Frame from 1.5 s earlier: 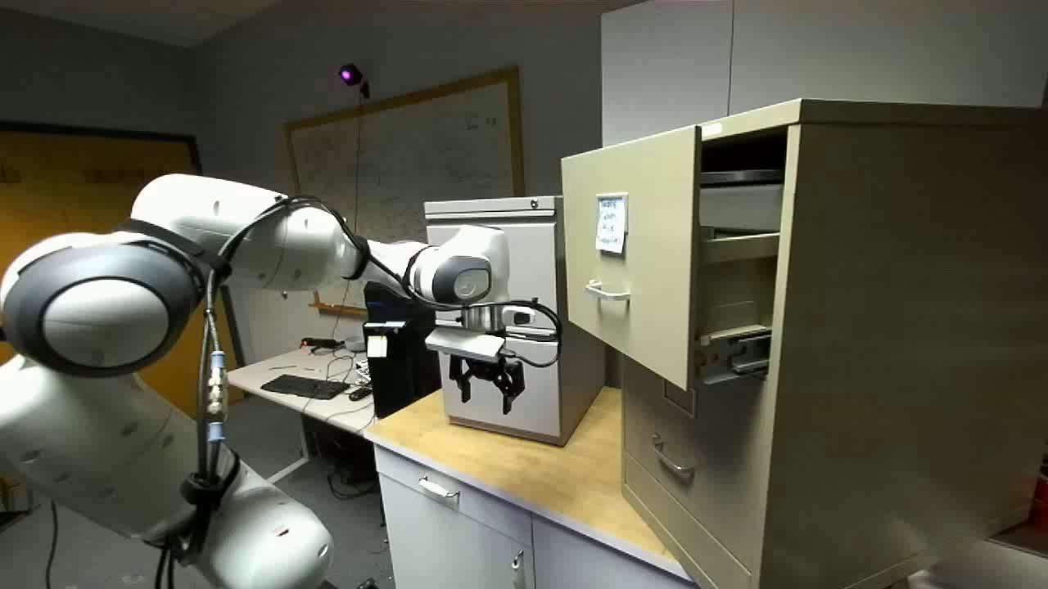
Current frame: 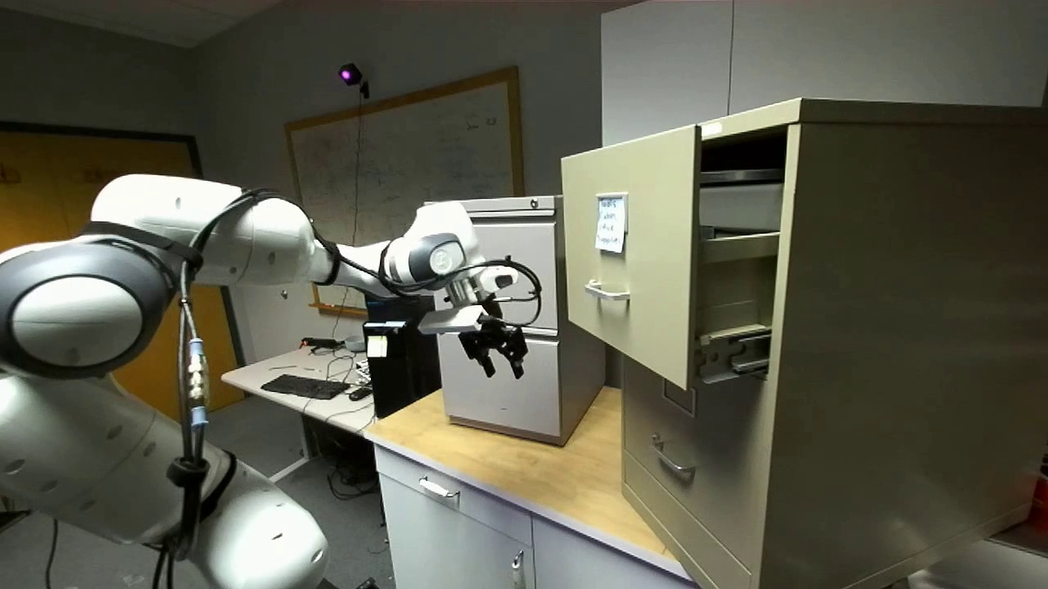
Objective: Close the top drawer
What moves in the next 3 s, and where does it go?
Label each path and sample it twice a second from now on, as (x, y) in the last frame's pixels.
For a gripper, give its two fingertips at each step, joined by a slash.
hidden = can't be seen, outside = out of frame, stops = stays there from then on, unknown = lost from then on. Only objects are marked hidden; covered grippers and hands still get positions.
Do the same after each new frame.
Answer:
beige filing cabinet drawer: (658, 260) (658, 260) (658, 260) (660, 260) (666, 259) (677, 256) (692, 251)
gripper: (519, 375)/(491, 374) (522, 333)/(515, 335) (556, 294)/(556, 294) (581, 273)/(581, 273) (585, 272)/(585, 272) (606, 271)/(606, 271) (630, 268)/(630, 268)

